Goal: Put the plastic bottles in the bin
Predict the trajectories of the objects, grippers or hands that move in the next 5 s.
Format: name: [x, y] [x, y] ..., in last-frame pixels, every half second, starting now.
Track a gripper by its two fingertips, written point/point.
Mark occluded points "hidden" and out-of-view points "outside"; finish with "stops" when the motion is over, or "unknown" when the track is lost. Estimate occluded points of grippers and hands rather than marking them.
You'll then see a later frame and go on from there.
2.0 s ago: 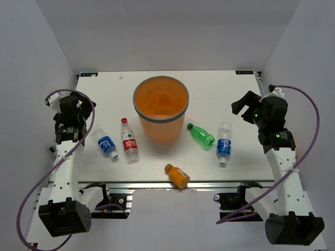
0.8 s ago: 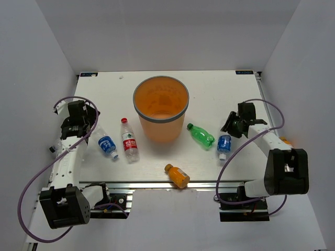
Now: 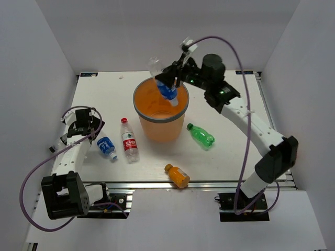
clear bottle with blue label: [163, 82] [160, 109] [160, 113] stops
clear bottle with blue label: [104, 143] [105, 144] [102, 127] [107, 79] [157, 93] [157, 104] [153, 108] stops
green bottle: [201, 135] [201, 135] [201, 135] [201, 135] [201, 135] [204, 132] [210, 117] [215, 80] [167, 86] [161, 107] hidden
clear bottle with red label: [129, 141] [129, 141] [129, 141] [129, 141] [129, 141] [129, 141] [129, 141] [129, 141] [129, 141] [130, 141] [122, 135]
robot's left gripper: [90, 140]/[100, 126] [94, 148]/[104, 134] [93, 128]/[99, 121] [106, 69]/[114, 63] [146, 80]/[163, 76] [133, 68]/[152, 63] [86, 98]/[100, 85] [91, 130]/[102, 116] [107, 140]/[118, 128] [118, 143]/[130, 133] [116, 134]/[124, 127]
robot's right gripper: [156, 76]/[162, 70] [154, 87]/[164, 76] [195, 82]/[210, 75] [206, 106]/[220, 103] [201, 129]/[213, 125] [197, 134]/[208, 130] [201, 126]/[210, 123] [210, 81]/[222, 78] [155, 89]/[161, 80] [163, 89]/[174, 80] [202, 100]/[216, 97]

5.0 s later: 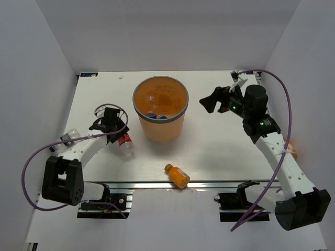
clear bottle with red label: [123, 137] [105, 79] [150, 101] [161, 105] stops
orange juice bottle: [288, 150] [288, 150] [288, 150] hidden [289, 157] [290, 162] [291, 163] [292, 164] [292, 163] [291, 162] [290, 159]
robot's left gripper: [118, 136]/[126, 130] [104, 81]/[112, 75] [138, 86]/[154, 82] [105, 77]/[121, 69] [102, 100]/[117, 91] [93, 100]/[107, 89] [89, 100]/[104, 89] [86, 99]/[100, 86] [86, 98]/[99, 85] [82, 98]/[95, 85] [78, 97]/[90, 83]
robot's right gripper: [200, 100]/[214, 96] [218, 102]/[234, 105] [229, 109]/[245, 112] [267, 128]/[285, 130] [281, 145]/[298, 142] [281, 157]/[297, 154] [285, 166]/[294, 166] [280, 162]/[295, 163] [283, 160]/[300, 160] [288, 163]/[304, 162] [288, 160]/[301, 161]

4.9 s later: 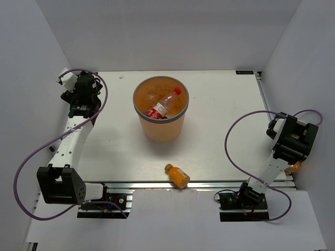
orange juice bottle: [292, 163] [276, 120] [182, 66] [156, 107] [153, 112] stops
clear bottle with black cap: [65, 141] [65, 141] [65, 141] [65, 141] [67, 141] [69, 141] [71, 141] [113, 73] [144, 87] [153, 97] [153, 99]
orange juice bottle: [177, 176] [177, 176] [177, 176] [177, 176] [177, 176] [177, 176] [177, 176] [177, 176] [177, 176] [177, 176] [197, 143]
robot's left gripper: [78, 97]/[90, 83] [78, 98]/[90, 84] [81, 116]/[92, 101] [76, 129]/[85, 113] [64, 140]/[71, 123] [70, 148]/[69, 133] [74, 145]/[73, 135] [112, 76]/[120, 69] [145, 86]/[161, 83] [122, 75]/[140, 69] [97, 107]/[111, 95]
robot's right gripper: [288, 161]/[301, 162] [272, 114]/[286, 118] [169, 72]/[179, 61] [144, 97]/[152, 84] [161, 85]/[174, 70] [190, 86]/[208, 75] [196, 89]/[214, 79] [192, 117]/[207, 110] [171, 167]/[182, 155] [174, 186]/[183, 174] [198, 153]/[210, 149]

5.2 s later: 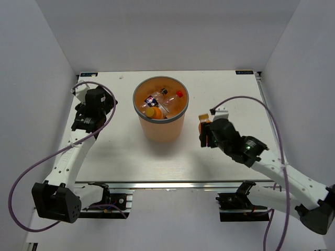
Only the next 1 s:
orange juice bottle: [206, 129] [171, 93] [168, 110]
robot's right gripper: [200, 137]/[213, 134] [165, 88]/[183, 81] [194, 87]/[212, 85]

